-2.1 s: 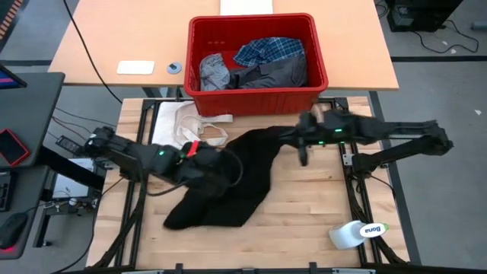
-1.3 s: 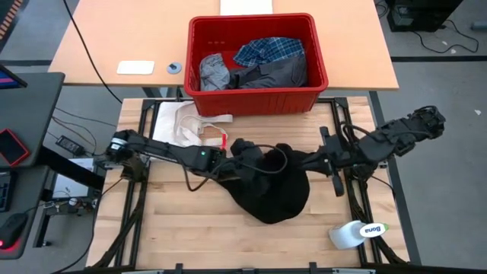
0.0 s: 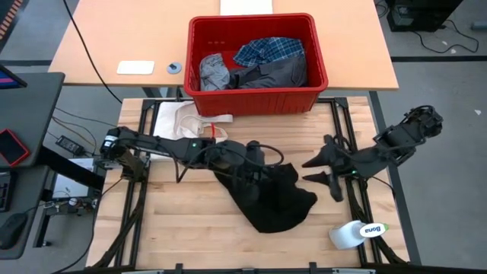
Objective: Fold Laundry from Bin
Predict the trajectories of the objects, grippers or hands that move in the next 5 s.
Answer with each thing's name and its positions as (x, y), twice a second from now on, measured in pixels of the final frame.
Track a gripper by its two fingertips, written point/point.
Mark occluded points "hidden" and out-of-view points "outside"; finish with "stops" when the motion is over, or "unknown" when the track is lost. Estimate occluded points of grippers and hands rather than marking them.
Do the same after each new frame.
black T-shirt: (268, 196) (268, 198) (268, 199) (282, 190) (312, 175) (350, 169) (312, 152) (280, 175) (300, 197) (273, 165) (271, 173)
robot's left gripper: (277, 179)/(277, 179) (276, 190)/(276, 191) (274, 193)/(274, 193) (281, 163)/(282, 170) (282, 157)/(283, 171) (285, 149)/(285, 164) (259, 138)/(259, 154) (261, 132)/(262, 146) (254, 152)/(251, 165) (254, 160)/(251, 173) (252, 141)/(253, 154)
robot's right gripper: (301, 178)/(301, 167) (283, 193)/(281, 179) (286, 189)/(286, 187) (310, 171)/(310, 170) (343, 154)/(343, 154) (400, 139)/(399, 139) (342, 75)/(341, 74) (320, 162)/(319, 161) (350, 154)/(349, 153) (267, 120)/(266, 119) (314, 184)/(313, 184)

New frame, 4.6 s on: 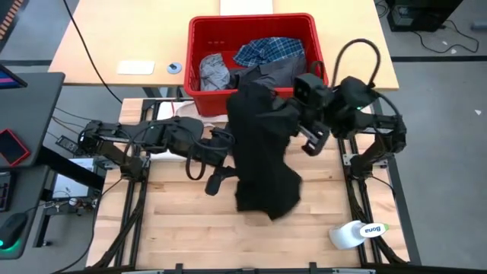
black T-shirt: (263, 152) (275, 181) (292, 195) (303, 179) (303, 169) (300, 169) (297, 169) (276, 175) (249, 167) (236, 147) (231, 158)
robot's left gripper: (255, 162)/(252, 175) (246, 127)/(249, 138) (255, 155)/(252, 168) (262, 184)/(258, 197) (262, 184)/(260, 197) (269, 191)/(268, 204) (268, 183)/(268, 185) (220, 142)/(220, 143) (174, 105)/(174, 106) (183, 102)/(183, 103) (200, 122)/(200, 122)
robot's right gripper: (255, 116)/(254, 115) (324, 186)/(323, 186) (314, 163)/(312, 162) (333, 150)/(331, 149) (334, 142)/(332, 140) (327, 136)/(325, 134) (327, 145)/(325, 143) (319, 162)/(317, 161) (297, 164)/(297, 163) (300, 119)/(301, 118) (284, 162)/(284, 161)

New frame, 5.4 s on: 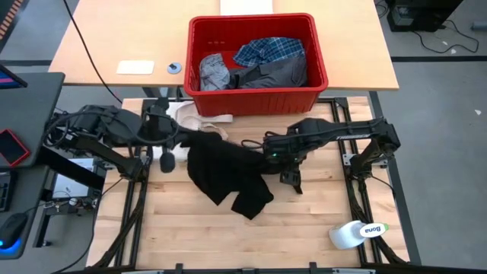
black T-shirt: (228, 169) (226, 166) (196, 151) (213, 154) (225, 135) (235, 103) (247, 87) (245, 101) (245, 151) (245, 202) (251, 244)
robot's left gripper: (198, 134)/(198, 134) (194, 122)/(194, 123) (160, 93)/(160, 94) (161, 110)/(161, 111) (141, 82)/(141, 83) (140, 47)/(140, 47) (152, 17)/(152, 18) (163, 35)/(164, 35) (190, 130)/(190, 130) (175, 227)/(174, 227) outside
robot's right gripper: (287, 167)/(287, 165) (270, 169)/(274, 159) (272, 166)/(272, 165) (290, 137)/(290, 137) (324, 101)/(324, 100) (354, 44)/(354, 43) (361, 6)/(362, 5) (332, 61)/(332, 61) (308, 153)/(307, 152) (334, 246)/(334, 246) outside

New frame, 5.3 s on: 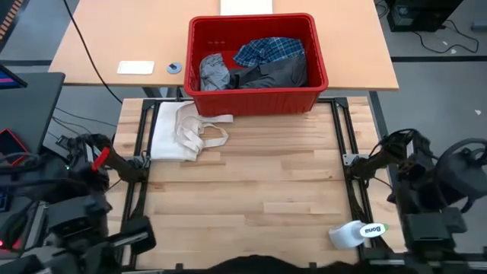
black T-shirt: (255, 269) (247, 272) (243, 272) (241, 247) (243, 217) (247, 196) (248, 197) (250, 195) (250, 194) stops
robot's left gripper: outside outside outside (15, 253)/(10, 260) (194, 141)/(196, 144) (225, 106)/(226, 107) (233, 132)/(233, 132) (243, 133)/(243, 133) (259, 137)/(260, 137) (266, 127)/(266, 127) (263, 122)/(266, 123)
robot's right gripper: outside outside outside outside (310, 187)/(309, 184) (300, 155)/(301, 153) (300, 153)/(301, 152) (291, 150)/(292, 150) (285, 136)/(288, 134) (288, 117)/(294, 111) (294, 130)/(303, 123)

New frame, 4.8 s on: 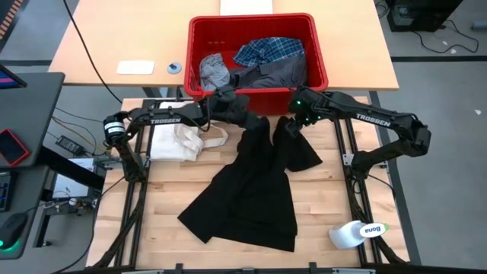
robot's left gripper: (264, 121)/(267, 122) (264, 127)/(267, 129) (265, 124)/(269, 124) (267, 119)/(271, 118) (269, 116)/(272, 116) (270, 121)/(270, 123) (256, 140)/(259, 146) (221, 173)/(224, 182) (194, 206)/(200, 213) (181, 212)/(188, 220) (180, 212)/(183, 216)
robot's right gripper: (289, 125)/(296, 118) (275, 147)/(280, 139) (260, 152)/(266, 145) (248, 149)/(254, 145) (260, 147)/(260, 147) (310, 140)/(310, 140) (324, 142)/(325, 141) (313, 156)/(317, 150) (293, 181)/(294, 176) (291, 184)/(293, 179) (289, 182)/(290, 177)

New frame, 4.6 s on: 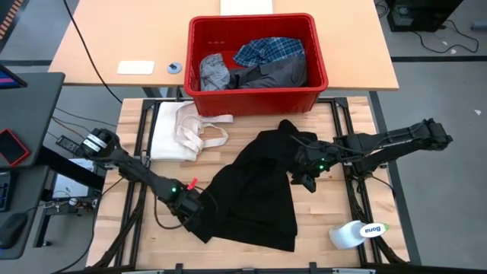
black T-shirt: (250, 190) (246, 185) (242, 179) (236, 174) (223, 170) (224, 172) (228, 174) (228, 174) (228, 174) (228, 174) (220, 179)
robot's left gripper: (180, 213)/(187, 221) (180, 210)/(180, 211) (166, 170)/(166, 171) (165, 142)/(165, 142) (166, 124)/(166, 125) (195, 154)/(195, 155) (217, 205)/(217, 206) (213, 206)/(214, 210) (206, 209)/(212, 224) (201, 207)/(207, 219) (173, 208)/(176, 218)
robot's right gripper: (291, 183)/(292, 178) (289, 182)/(290, 176) (287, 187)/(287, 180) (273, 188)/(274, 182) (239, 176)/(240, 169) (251, 167)/(253, 161) (267, 156)/(270, 150) (277, 154)/(280, 148) (277, 150)/(280, 144) (257, 144)/(260, 139) (285, 133)/(289, 127)

